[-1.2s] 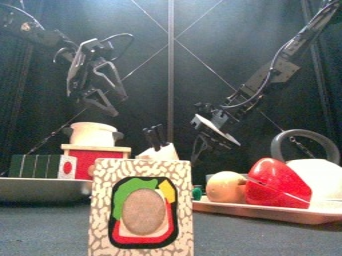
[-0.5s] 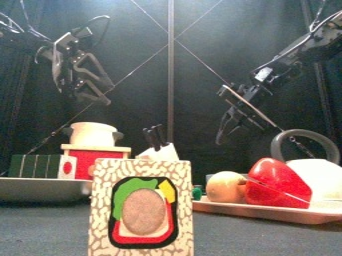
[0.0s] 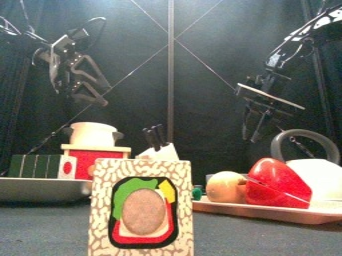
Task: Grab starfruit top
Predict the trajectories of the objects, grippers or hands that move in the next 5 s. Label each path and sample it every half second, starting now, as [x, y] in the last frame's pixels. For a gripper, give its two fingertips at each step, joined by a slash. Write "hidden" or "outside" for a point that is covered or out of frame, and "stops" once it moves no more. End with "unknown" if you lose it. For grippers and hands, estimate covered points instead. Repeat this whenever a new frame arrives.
left gripper: [111, 88]/[107, 104] [109, 92]/[104, 108] [107, 97]/[102, 112] stops
right gripper: [245, 140]/[253, 142] [255, 156]/[268, 158] [265, 173]/[282, 175] [266, 180]/[283, 182] [266, 181]/[281, 183] [267, 173]/[277, 175] [268, 166]/[276, 168] [268, 169]/[282, 171] [264, 178]/[278, 180] [263, 174]/[273, 176] [262, 170]/[269, 172]

